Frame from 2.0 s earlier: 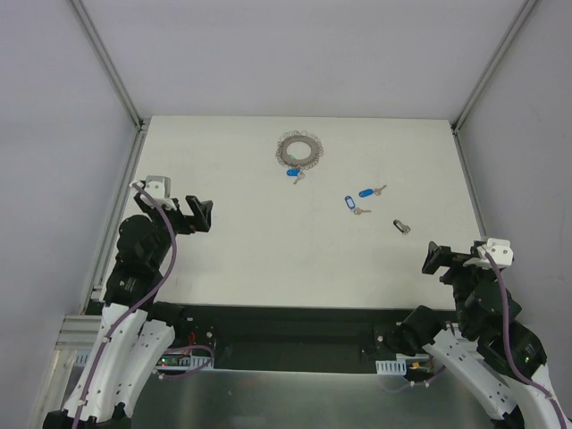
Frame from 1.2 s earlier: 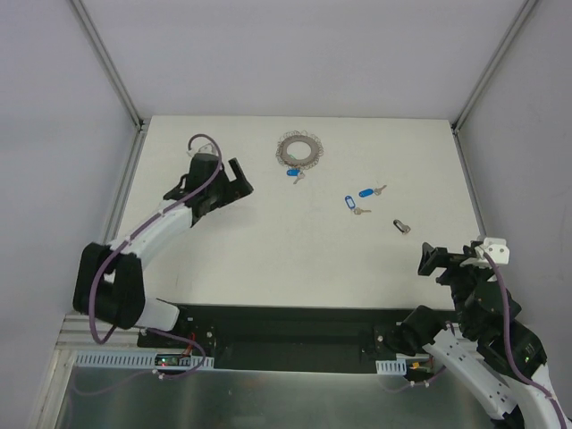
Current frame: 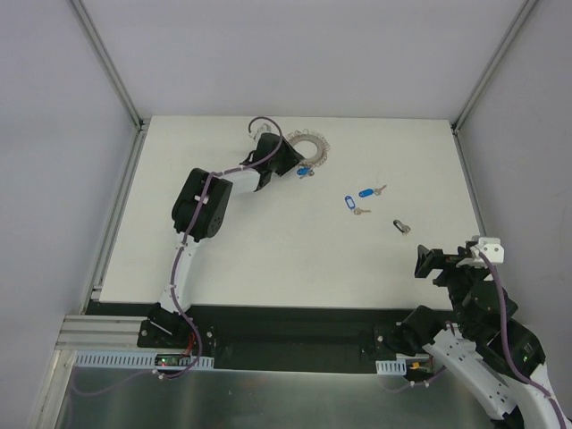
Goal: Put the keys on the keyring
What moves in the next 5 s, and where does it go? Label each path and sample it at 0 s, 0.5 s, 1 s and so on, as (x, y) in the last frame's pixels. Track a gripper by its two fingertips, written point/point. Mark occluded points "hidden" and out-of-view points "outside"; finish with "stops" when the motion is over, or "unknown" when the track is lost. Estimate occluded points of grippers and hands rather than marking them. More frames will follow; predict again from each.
large metal keyring disc with small rings and tagged keys: (306, 149) (306, 149) (306, 149) (306, 149) (306, 149) (306, 149) (306, 149) (306, 149) (305, 150) (305, 166) (309, 204)
robot's left gripper: (296, 164)/(304, 158) (303, 171)/(304, 171) (303, 183)/(306, 181) (302, 174)/(314, 173) (301, 164)/(310, 164) (257, 172)/(275, 173) (206, 196)/(241, 200) (193, 208)/(227, 214) stops
robot's right gripper: (421, 245)/(459, 247) (421, 245)/(458, 247) (421, 245)/(458, 247) (420, 246)/(458, 247) (411, 246)/(447, 243) (361, 215)/(396, 210) (313, 169)/(333, 167) (307, 168)/(317, 167) (310, 159)/(318, 160) (309, 167)/(310, 167) (307, 217)/(309, 217)

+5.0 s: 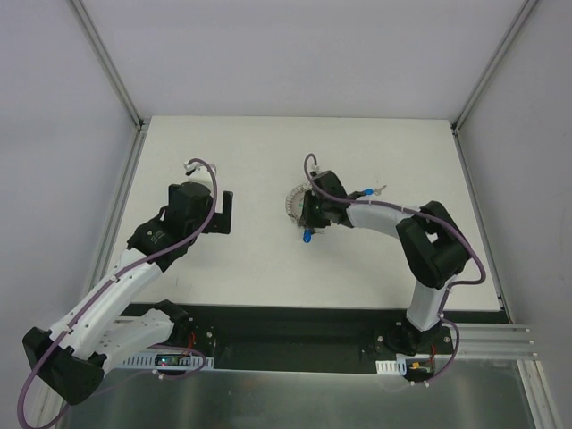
large metal keyring disc with small rings and tagged keys: (309, 206) (300, 227) (301, 224) (302, 221) (303, 219) (303, 219) (303, 219) (302, 225) (299, 235) stops
robot's right gripper: (300, 223)/(304, 224) (292, 233)/(302, 230) (298, 253)/(308, 248) (282, 255)/(294, 249) (281, 252)/(289, 246) (298, 244)/(303, 238) (299, 242)/(302, 238) (300, 241)/(300, 241) (304, 255)/(305, 254) (301, 258)/(304, 254) (303, 253)/(306, 251)

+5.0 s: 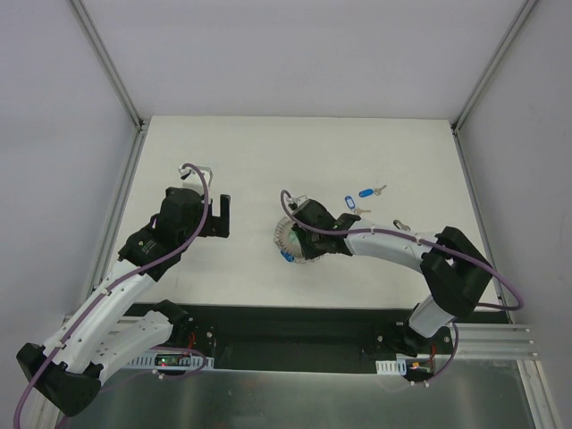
large metal keyring disc with small rings and tagged keys: (299, 239) (299, 239) (299, 238) (298, 237) (298, 235) (298, 234) (296, 236) (288, 226) (286, 239) (285, 247) (283, 246)
robot's left gripper: (193, 209)/(228, 216) (193, 210)/(228, 216) (193, 210)/(228, 216) (193, 210)/(228, 216) (193, 210)/(228, 216) (194, 210)/(228, 216) (212, 206)/(242, 221) (251, 194)/(271, 220) (274, 203)/(282, 231) (278, 216)/(281, 230) (288, 232)/(288, 235)
robot's right gripper: (303, 253)/(306, 252) (299, 256)/(302, 255) (299, 259)/(303, 258) (298, 259)/(302, 259) (299, 256)/(299, 256) (306, 246)/(306, 246) (301, 225)/(301, 225) (298, 207)/(298, 207) (296, 224)/(296, 224) (291, 235)/(291, 235) (289, 235)/(289, 235)

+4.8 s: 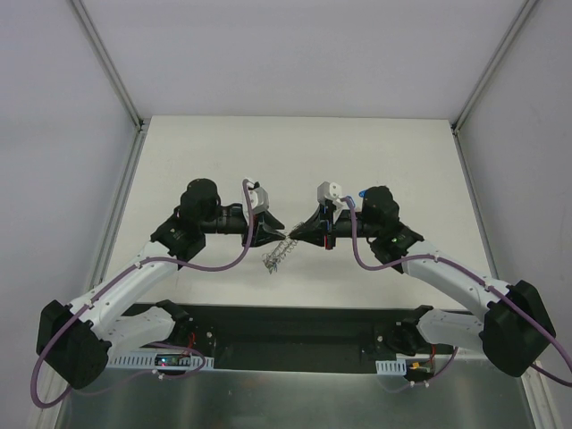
large metal keyring disc with small rings and tagged keys: (283, 247) (283, 246) (278, 248) (271, 248) (275, 253) stops
robot's left gripper: (286, 227)/(287, 235) (289, 234)/(289, 234) (281, 232)/(281, 232) (274, 231)/(275, 232) (277, 239)/(277, 240) (278, 241)/(278, 242) (278, 242)/(278, 242) (278, 242)/(278, 242) (279, 243)/(279, 244) (280, 244)/(280, 245) (273, 227)/(277, 244)
robot's right gripper: (290, 235)/(290, 235) (290, 235)/(290, 235) (293, 235)/(294, 226) (290, 238)/(293, 225) (283, 240)/(283, 236) (279, 245)/(279, 245) stops

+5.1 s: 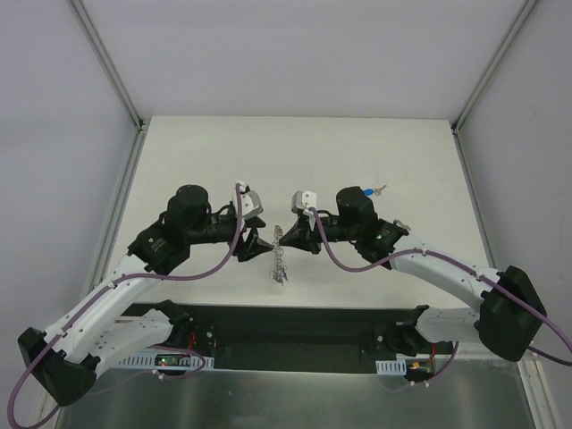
large metal keyring disc with small rings and tagged keys: (279, 254) (280, 252) (281, 251) (282, 247) (284, 244) (287, 240) (286, 239) (286, 239) (288, 235) (289, 232) (288, 240)
robot's left gripper: (268, 224)/(275, 245) (270, 234)/(277, 243) (277, 238)/(282, 245) (280, 245)/(286, 251) (293, 256)/(297, 265) (268, 227)/(284, 238) (274, 232)/(285, 237) (282, 229)/(284, 231) (286, 236)/(286, 236) (281, 241)/(286, 250) (265, 225)/(274, 237)
robot's right gripper: (279, 242)/(279, 242) (280, 238)/(280, 238) (281, 236)/(281, 236) (283, 232)/(283, 232) (284, 229)/(284, 229) (288, 224)/(288, 224) (288, 224)/(288, 224) (288, 224)/(288, 224) (289, 223)/(289, 223) (291, 220)/(291, 220) (289, 227)/(289, 227)

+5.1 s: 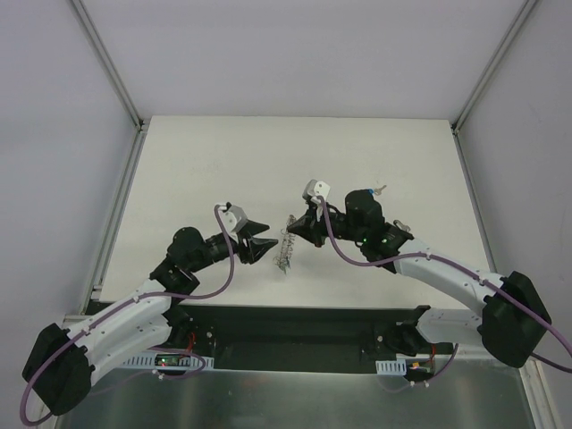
large metal keyring disc with small rings and tagged keys: (287, 243) (283, 249) (280, 254) (281, 256) (280, 256) (280, 256) (280, 256) (279, 254) (278, 253) (277, 252) (273, 250)
robot's left gripper: (270, 226)/(277, 239) (276, 237)/(280, 248) (272, 238)/(276, 248) (276, 244)/(277, 248) (278, 246)/(279, 248) (279, 244)/(279, 246) (279, 244)/(280, 247) (280, 245)/(280, 245) (278, 245)/(278, 246) (277, 243)/(277, 244) (273, 242)/(273, 242)
robot's right gripper: (288, 228)/(288, 228) (284, 232)/(284, 232) (282, 240)/(282, 240) (282, 242)/(282, 242) (282, 242)/(282, 242) (281, 243)/(281, 243) (281, 243)/(281, 243) (281, 243)/(282, 237) (295, 220)/(308, 207) (342, 208)/(372, 202) (372, 213)/(399, 213)

